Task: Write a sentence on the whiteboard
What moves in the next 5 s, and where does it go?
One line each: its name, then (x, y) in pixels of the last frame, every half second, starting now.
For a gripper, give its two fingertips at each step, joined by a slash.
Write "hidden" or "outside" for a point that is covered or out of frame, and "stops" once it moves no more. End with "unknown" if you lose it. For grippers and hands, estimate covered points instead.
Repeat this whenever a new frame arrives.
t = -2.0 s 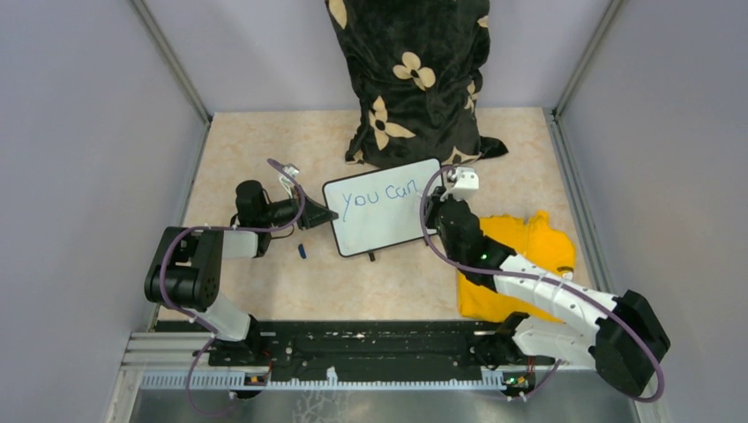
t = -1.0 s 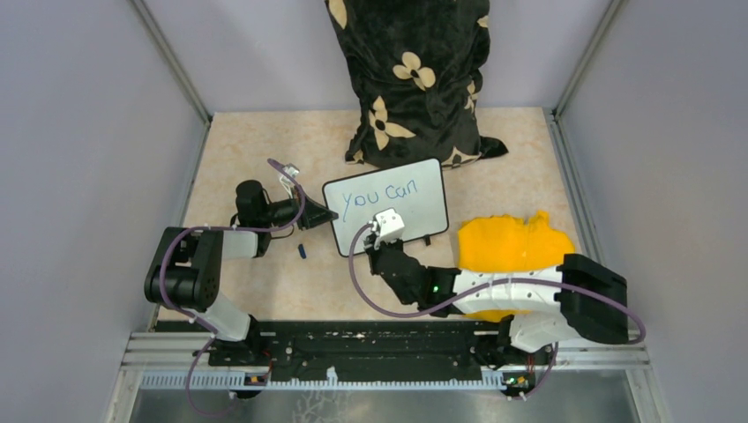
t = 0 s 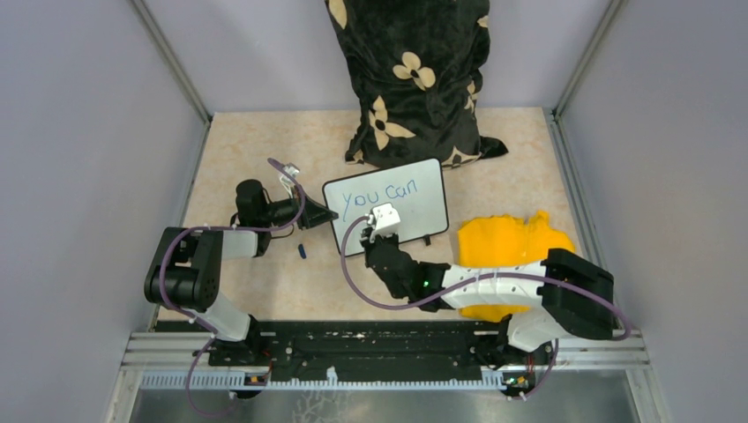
marker pen: (368, 236) (371, 236) (373, 237) (373, 237) (371, 237) (370, 239) (371, 241) (373, 239) (374, 235) (375, 229) (382, 226)

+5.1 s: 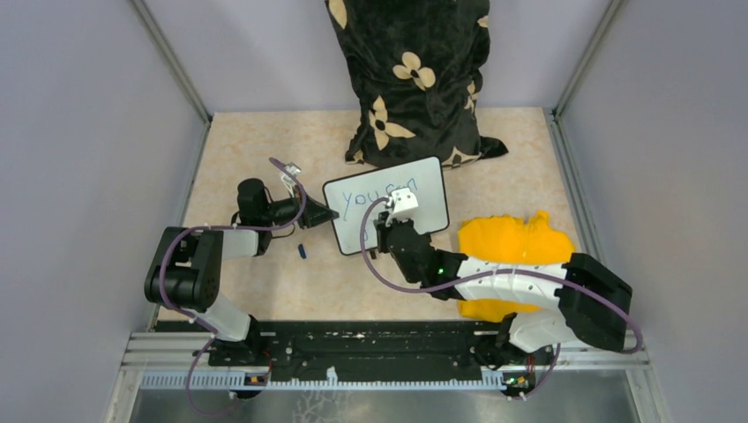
marker pen: (383, 226) (386, 234) (383, 236) (383, 236) (386, 235) (388, 234) (387, 233) (384, 234) (391, 236) (404, 237) (406, 240)
robot's right gripper: (377, 220)/(380, 219) (380, 231)/(383, 230) (378, 236)/(381, 235) (377, 236)/(380, 236) (382, 237)/(385, 236) (384, 233)/(387, 233) (381, 232)/(384, 231) (378, 234)/(381, 233) (382, 227)/(385, 226) (405, 230)/(408, 230) (400, 237)/(403, 236)

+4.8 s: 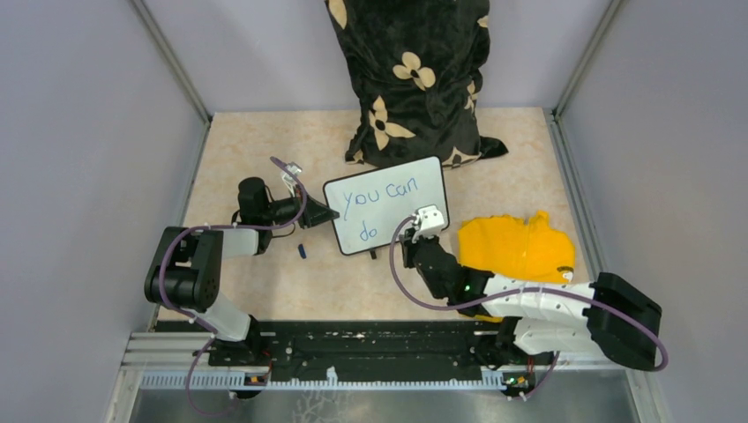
robot's right gripper: (402, 234)/(405, 233) (397, 236)/(401, 235) (394, 233)/(397, 232) (394, 227)/(397, 226) (394, 226)/(397, 225) (392, 222)/(395, 221) (391, 231)/(394, 230) (392, 232)/(395, 231) (394, 231)/(397, 230) (400, 230)/(403, 229) (404, 225)/(407, 224)

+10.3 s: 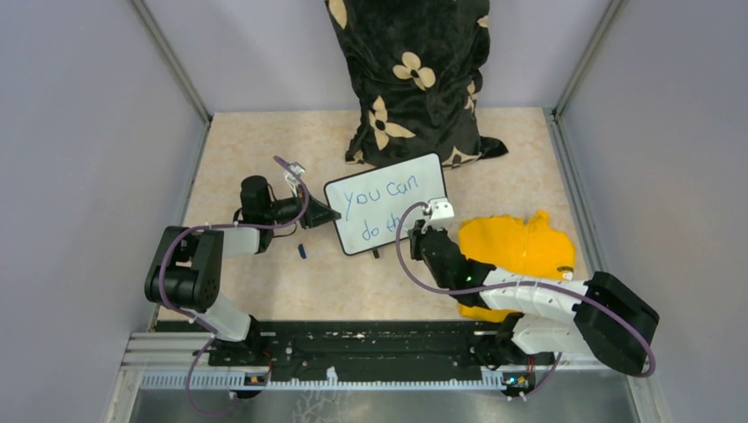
robot's right gripper: (411, 230)/(414, 229) (417, 222)/(420, 222) (413, 220)/(416, 219) (412, 222)/(415, 222) (411, 221)/(415, 220) (412, 220)/(415, 220) (412, 222)/(415, 222) (414, 226)/(417, 226) (417, 220)/(420, 220) (420, 219)/(423, 219) (420, 215)/(424, 215)

